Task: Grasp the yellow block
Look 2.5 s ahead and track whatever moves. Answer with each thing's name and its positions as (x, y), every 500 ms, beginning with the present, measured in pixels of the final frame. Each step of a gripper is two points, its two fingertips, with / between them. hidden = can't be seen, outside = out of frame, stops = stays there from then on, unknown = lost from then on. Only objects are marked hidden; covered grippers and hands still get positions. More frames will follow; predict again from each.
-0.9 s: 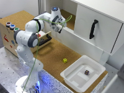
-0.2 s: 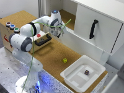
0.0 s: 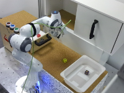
gripper: (63, 34)/(58, 31) (63, 35)/(58, 32) (66, 40)/(61, 37) (65, 50)/(61, 47) (66, 57)/(62, 54) (67, 60)/(63, 56)

